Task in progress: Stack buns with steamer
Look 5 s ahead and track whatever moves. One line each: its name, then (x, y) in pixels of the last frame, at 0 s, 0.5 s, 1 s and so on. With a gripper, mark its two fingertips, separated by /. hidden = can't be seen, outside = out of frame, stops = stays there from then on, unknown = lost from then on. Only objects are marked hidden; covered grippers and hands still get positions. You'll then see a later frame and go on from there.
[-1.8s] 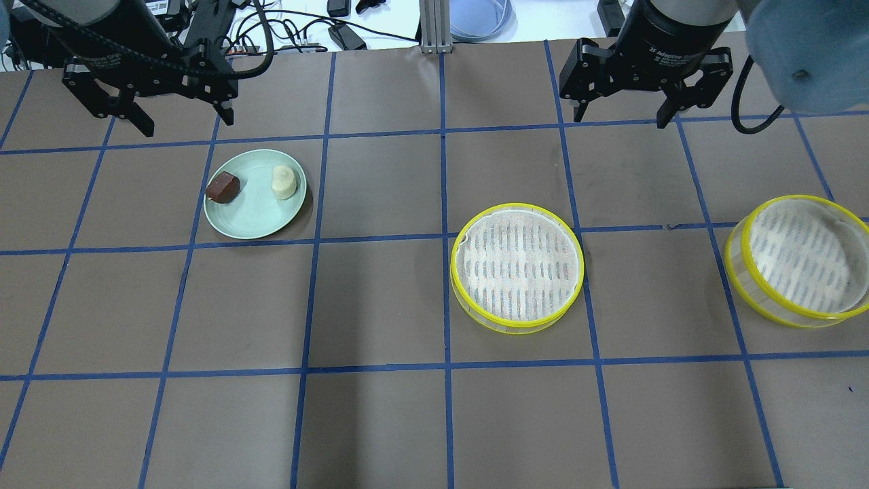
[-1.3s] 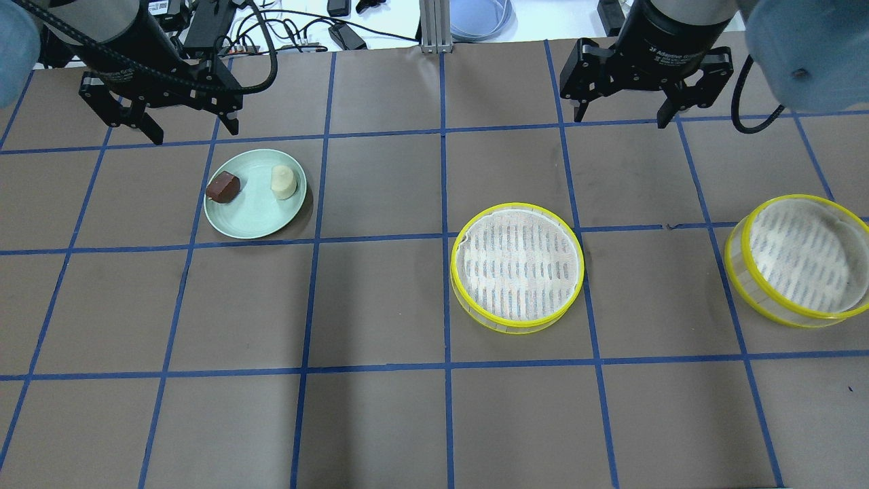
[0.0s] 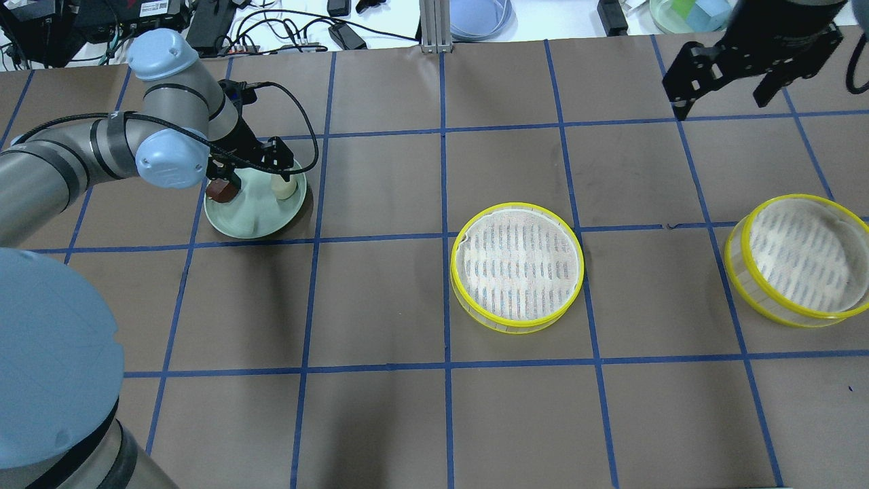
white bun: (284, 181) (284, 181) (286, 183) hidden hidden hidden (496, 236) hidden (472, 262) stops
yellow-rimmed steamer tray: (800, 261) (800, 261) (800, 261) (800, 261) (801, 260) (802, 259) (804, 258) (800, 228) (735, 209) (619, 205) (556, 226)
robot's left gripper: (241, 185)/(286, 178) (257, 185)/(294, 177) (278, 184)/(287, 182) (281, 157)/(284, 156) (349, 152)/(351, 151) (460, 198)/(462, 198) (498, 235)/(501, 234) (475, 233)/(519, 221) (413, 184)/(467, 168) (271, 138)/(326, 126) (175, 156)/(227, 145)
robot's right gripper: (679, 117)/(754, 106) (790, 146)/(854, 134) (858, 187)/outside (858, 234)/outside (851, 250)/outside (859, 254)/outside outside outside (804, 193)/(809, 193) (666, 202)/(671, 202) (612, 225)/(617, 225)

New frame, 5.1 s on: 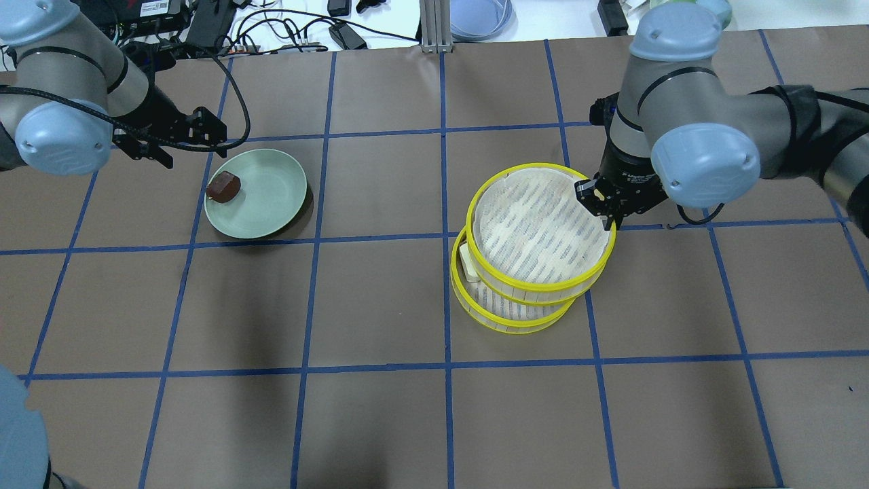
brown bun: (223, 187) (223, 187) (223, 187) (226, 187) (227, 181) (221, 160) (231, 151) (270, 156) (370, 179) (451, 205) (494, 224)
yellow-rimmed steamer tray: (540, 234) (526, 244) (523, 246) (520, 249) stops
robot's left gripper: (174, 164)/(223, 154) (187, 181)/(232, 172) (199, 192)/(240, 182) (210, 193)/(237, 187) (220, 186)/(227, 185) (216, 165)/(219, 164) (227, 152)/(230, 152) (268, 157)/(271, 157) (365, 178)/(368, 177) (454, 213)/(458, 211) (490, 245)/(510, 236)
robot's right gripper: (607, 228)/(612, 228) (590, 235)/(595, 234) (586, 237)/(590, 237) (582, 238)/(587, 238) (583, 239)/(587, 238) (582, 243)/(587, 243) (583, 246)/(589, 245) (566, 225)/(610, 217) (574, 167)/(639, 158) (592, 114)/(668, 103) (589, 110)/(666, 104)

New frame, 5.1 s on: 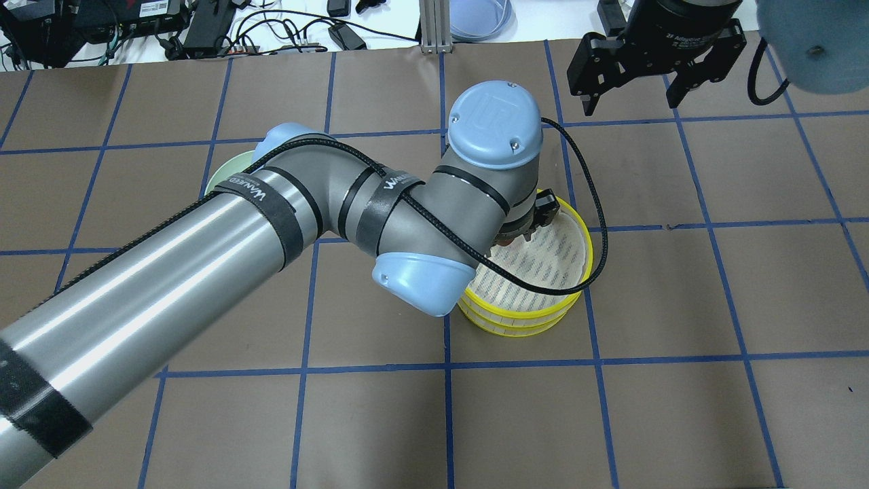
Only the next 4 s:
robot's left gripper: (489, 250)/(521, 236) (444, 216)/(501, 199) (336, 160)/(395, 150) (219, 136)/(286, 126) (167, 118)/(242, 109) (159, 132)/(236, 124) (167, 147)/(242, 139) stops

